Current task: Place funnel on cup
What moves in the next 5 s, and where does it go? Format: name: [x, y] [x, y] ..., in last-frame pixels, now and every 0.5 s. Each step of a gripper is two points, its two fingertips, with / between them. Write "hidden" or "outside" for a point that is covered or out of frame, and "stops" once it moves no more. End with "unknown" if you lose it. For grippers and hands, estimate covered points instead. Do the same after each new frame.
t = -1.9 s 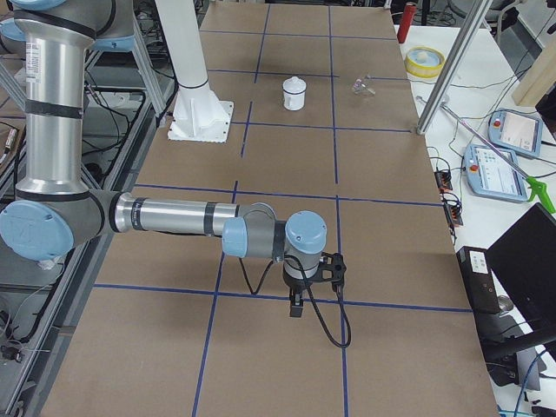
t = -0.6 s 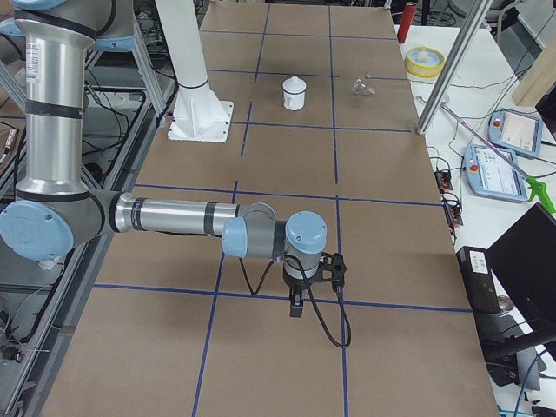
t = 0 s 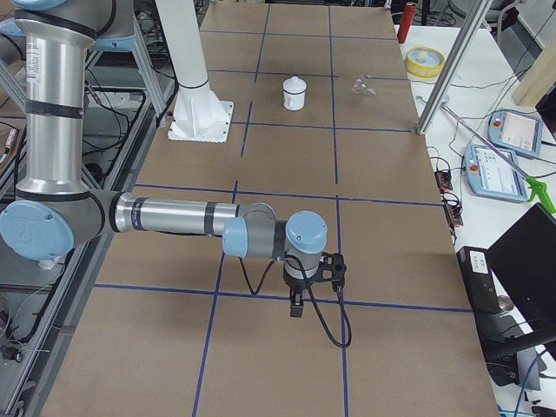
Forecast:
robot's left gripper: outside [325, 20]/[325, 24] [304, 54]/[308, 62] [294, 70]/[298, 80] [291, 75]/[296, 85] [293, 78]/[297, 88] [293, 77]/[297, 88] [292, 77]/[296, 88] [292, 78]/[296, 88] stops

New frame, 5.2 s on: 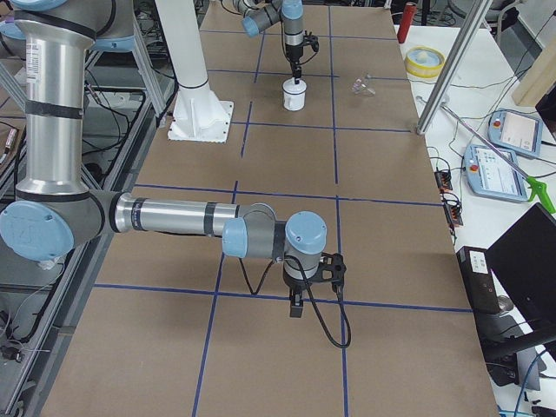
white cup lid with knob: [295, 83] [293, 74] [291, 64] [290, 56] [292, 65] [295, 74] [295, 77] stops
robot's left gripper: [293, 81]/[295, 87] [293, 81]/[294, 86] [293, 71]/[294, 75] [288, 52]/[288, 56] [293, 67]/[292, 71] [294, 74]/[294, 77] [294, 75]/[294, 78] [295, 76]/[294, 79] [295, 77]/[295, 81] [298, 68]/[297, 76] [314, 55]/[320, 59]

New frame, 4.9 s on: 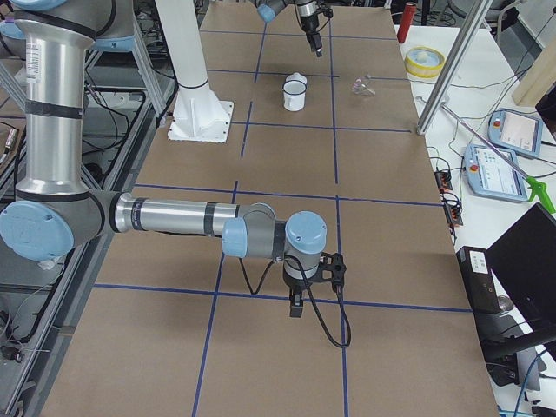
clear funnel: [362, 86] [362, 86] [362, 86] [362, 86] [362, 86] [362, 86] [365, 82] [369, 78] [362, 67] [342, 54] [317, 43]
robot's left gripper: [312, 56]/[317, 60] [331, 64]/[344, 61] [348, 79]/[361, 72] [352, 83]/[366, 75] [357, 82]/[370, 74] [361, 83]/[371, 76] [364, 82]/[369, 79] [370, 74]/[371, 74] [367, 61]/[368, 61] [346, 39]/[347, 39] [321, 32]/[322, 32]

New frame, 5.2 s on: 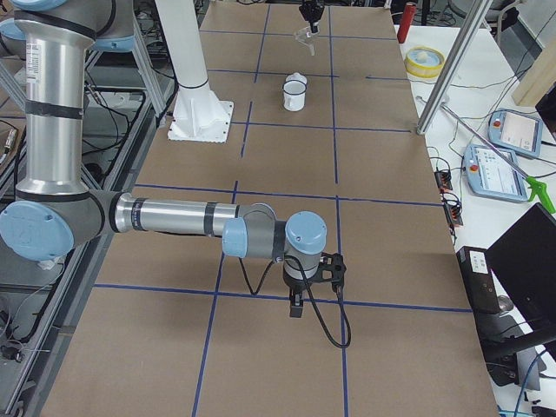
clear funnel: [305, 37] [302, 46] [302, 60] [298, 69] [293, 78] [291, 82] [290, 83] stops
robot's left gripper: [312, 36]/[313, 36] [310, 50]/[310, 50] [309, 67]/[310, 67] [299, 79]/[300, 80] [297, 88]/[297, 88] [295, 90]/[296, 91] [295, 91]/[295, 92] [296, 94]/[297, 95] [296, 94]/[297, 95] [297, 82]/[301, 90] [315, 43]/[316, 52]

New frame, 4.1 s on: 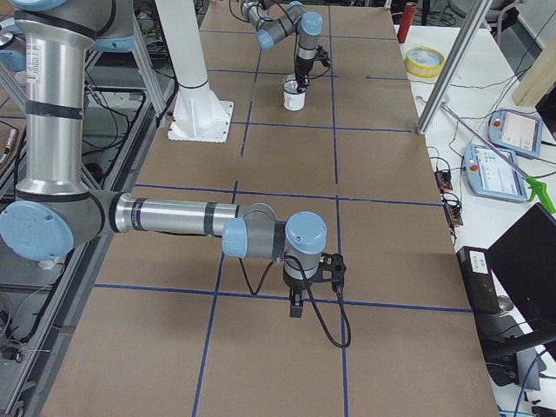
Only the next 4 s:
robot's left gripper: [296, 94]/[297, 95] [298, 77]/[303, 86] [318, 37]/[318, 46] [326, 1]/[323, 10] outside/[309, 1] outside stops

